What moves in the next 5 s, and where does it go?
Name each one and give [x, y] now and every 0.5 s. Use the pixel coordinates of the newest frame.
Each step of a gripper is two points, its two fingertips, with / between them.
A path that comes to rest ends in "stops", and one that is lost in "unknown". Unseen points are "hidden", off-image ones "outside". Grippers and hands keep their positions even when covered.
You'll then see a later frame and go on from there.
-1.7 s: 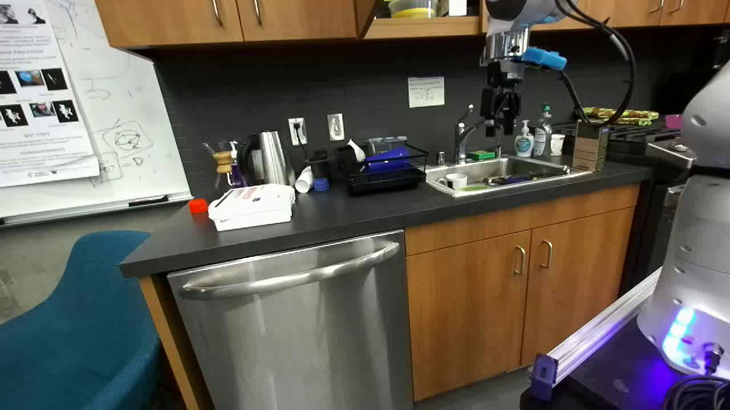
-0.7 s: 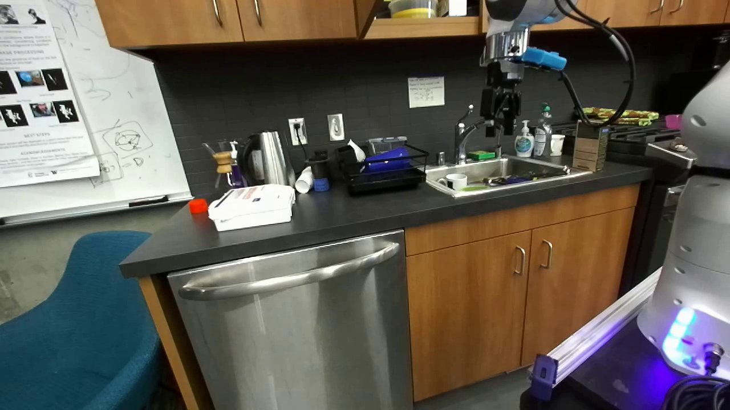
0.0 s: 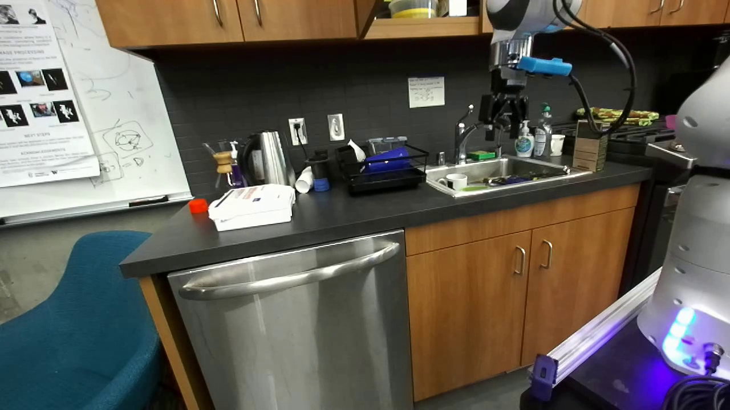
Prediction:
gripper: [512, 141]/[491, 143] [552, 138]/[523, 139] [590, 141]/[557, 141] [625, 147]/[589, 146] [634, 145]/[600, 144] [618, 144]/[591, 145] [622, 146]/[601, 152] [661, 143]/[642, 149] [655, 147]/[631, 150] [625, 148]/[601, 152] [617, 146]/[592, 147]

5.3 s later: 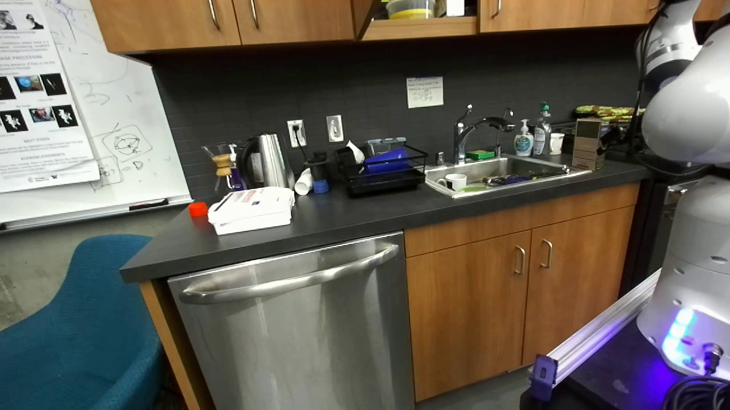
gripper: [626, 155]/[599, 154] [632, 156]/[606, 160] [636, 144]/[609, 152] [638, 147]/[612, 156] [630, 146]/[605, 154] [615, 144]/[592, 152] [612, 150]/[590, 159] [611, 146]/[588, 153] [606, 145]/[584, 151] [595, 148]/[584, 151] [594, 148]/[585, 150]

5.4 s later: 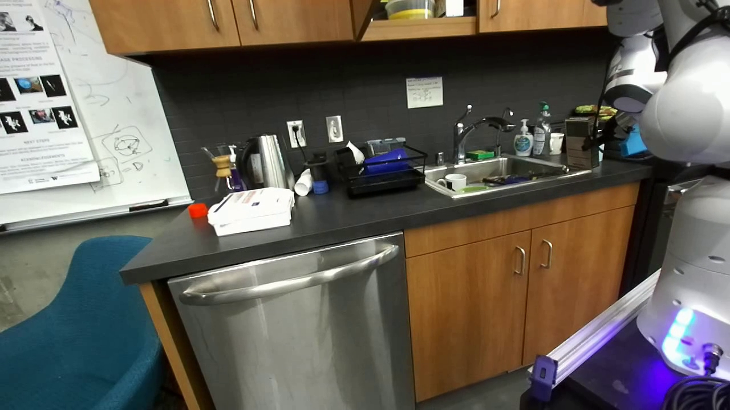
brown cardboard box: [582, 143] [568, 129] [555, 110] [546, 89] [518, 69] [480, 51] [447, 35] [428, 17] hidden hidden hidden
gripper: [593, 146]/[584, 149] [577, 134]/[569, 136] [561, 116]/[554, 118] [558, 93]/[550, 96] [529, 75]/[521, 78] [490, 60]/[482, 63] [456, 45]/[448, 47] [436, 26]/[427, 24] outside outside outside

